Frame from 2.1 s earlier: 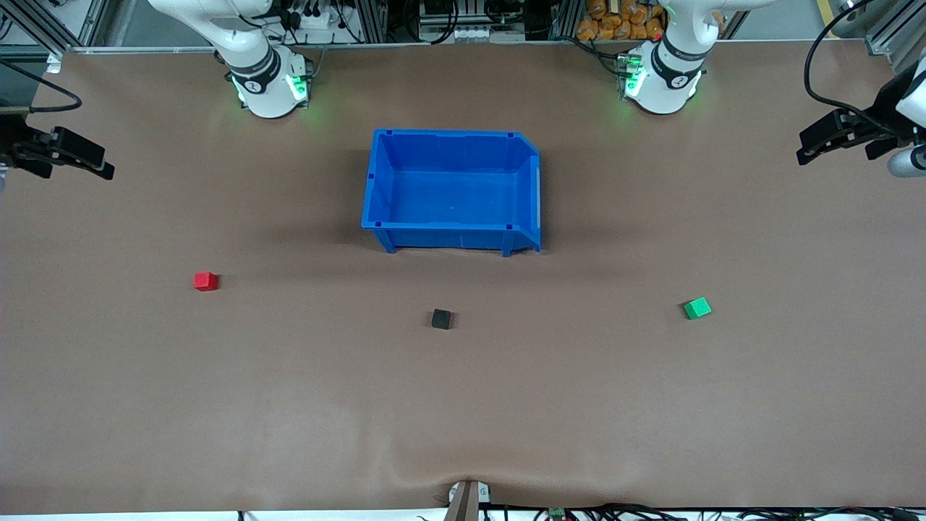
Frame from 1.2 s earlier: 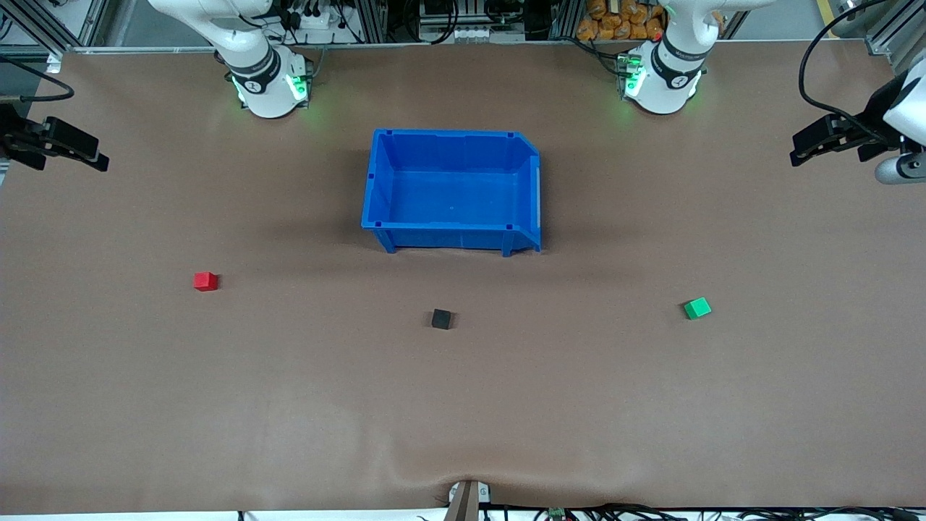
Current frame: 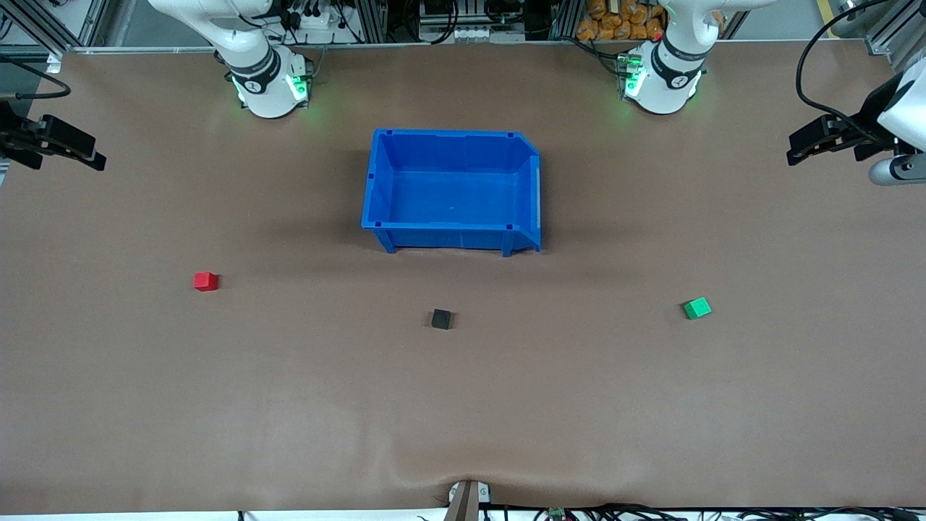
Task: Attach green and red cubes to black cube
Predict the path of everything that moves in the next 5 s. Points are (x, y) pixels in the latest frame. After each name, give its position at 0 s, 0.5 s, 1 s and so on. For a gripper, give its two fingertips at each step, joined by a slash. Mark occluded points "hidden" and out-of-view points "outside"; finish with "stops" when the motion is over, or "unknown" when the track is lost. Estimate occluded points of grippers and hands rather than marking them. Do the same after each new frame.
robot's left gripper: (795, 164)/(859, 158) (793, 164)/(857, 158) (784, 165)/(846, 160) (755, 201)/(811, 197) (734, 258)/(782, 254) (711, 286)/(753, 279) (709, 302)/(747, 291) (698, 312)/(729, 299) (695, 315)/(721, 303) (694, 317)/(718, 306) (698, 318)/(716, 309)
robot's right gripper: (44, 164)/(102, 165) (43, 163)/(102, 164) (44, 158)/(102, 159) (45, 159)/(103, 160) (48, 157)/(106, 158) (48, 154)/(106, 155) (52, 157)/(112, 157) (61, 212)/(116, 216) (117, 262)/(163, 266) (147, 270)/(188, 270) (166, 279)/(202, 275)

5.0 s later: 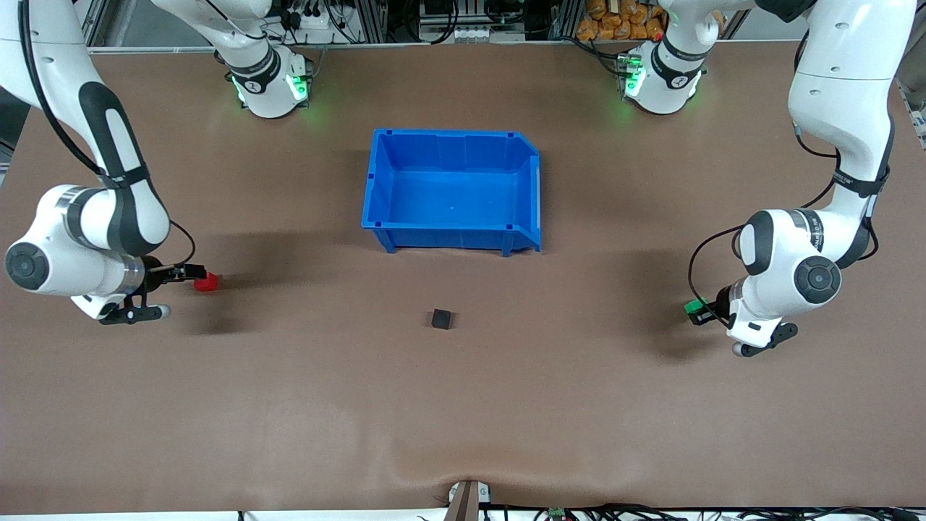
red cube: (207, 282) (207, 282) (203, 287) (195, 299) (191, 311) hidden hidden hidden hidden hidden hidden
green cube: (697, 308) (697, 313) (688, 318) (666, 324) (643, 330) (583, 325) (535, 326) (512, 328) (495, 329) (477, 330) (477, 332)
robot's left gripper: (698, 318)/(716, 309) (700, 318)/(713, 311) (699, 333)/(710, 323) (678, 339)/(688, 327) (649, 339)/(657, 325) (587, 333)/(593, 318) (546, 333)/(549, 317) (495, 328)/(497, 312) (481, 332)/(483, 316) (483, 335)/(484, 320) (487, 338)/(488, 322)
robot's right gripper: (165, 279)/(202, 275) (177, 285)/(213, 278) (184, 283)/(218, 277) (198, 278)/(213, 274) (179, 315)/(193, 303) (259, 329)/(267, 313) (315, 333)/(319, 317) (381, 316)/(386, 301) (400, 321)/(405, 305) (417, 324)/(422, 309) (420, 329)/(430, 303)

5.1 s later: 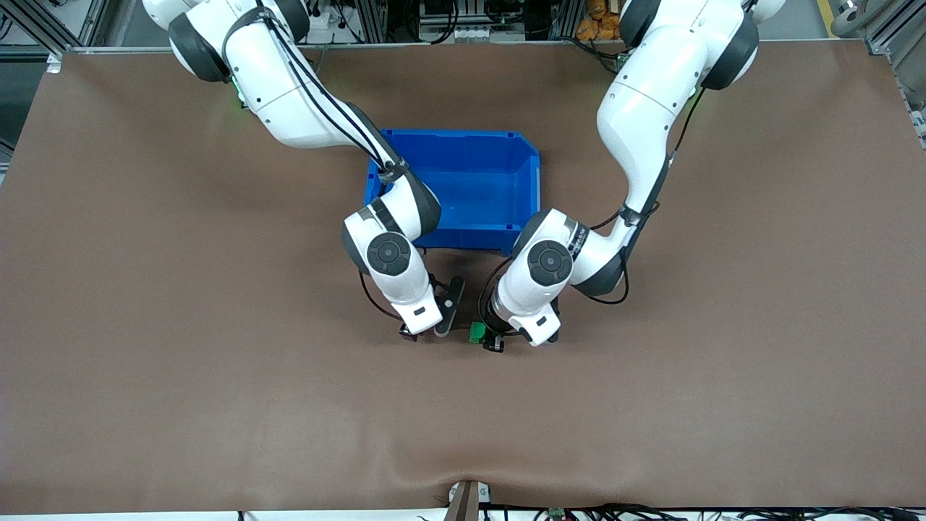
green cube: (477, 333) (476, 334) (467, 329) (459, 324) stops
robot's left gripper: (487, 338)/(488, 322) (484, 339)/(484, 323) (470, 333)/(470, 318) (466, 328)/(467, 313) (464, 324)/(466, 309) (463, 322)/(463, 307) (463, 325)/(462, 303) (470, 334)/(471, 296) (504, 332)/(518, 292) (586, 313)/(617, 278) (668, 286)/(711, 258)
robot's right gripper: (419, 331)/(430, 302) (385, 345)/(402, 309) (272, 349)/(300, 311) (149, 341)/(181, 302) (99, 297)/(141, 266) (117, 248)/(167, 228) (75, 219)/(133, 208) (51, 202)/(107, 210) (55, 194)/(109, 202) (51, 191)/(104, 200) (47, 189)/(101, 198)

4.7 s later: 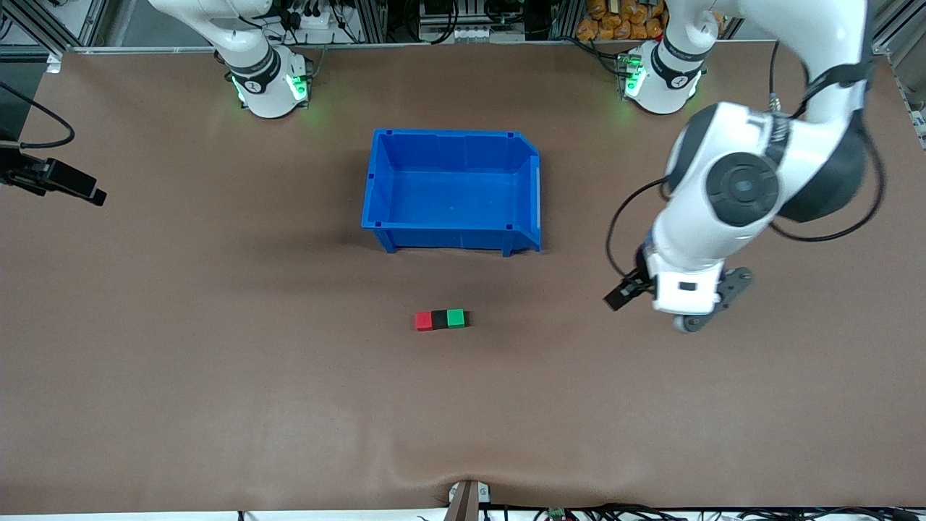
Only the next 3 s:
robot's left gripper: (619, 300)/(656, 268) (707, 273)/(756, 251) (750, 245)/(807, 233) (786, 226)/(845, 214) (791, 187)/(849, 178) (778, 173)/(837, 165) (781, 168)/(843, 163)

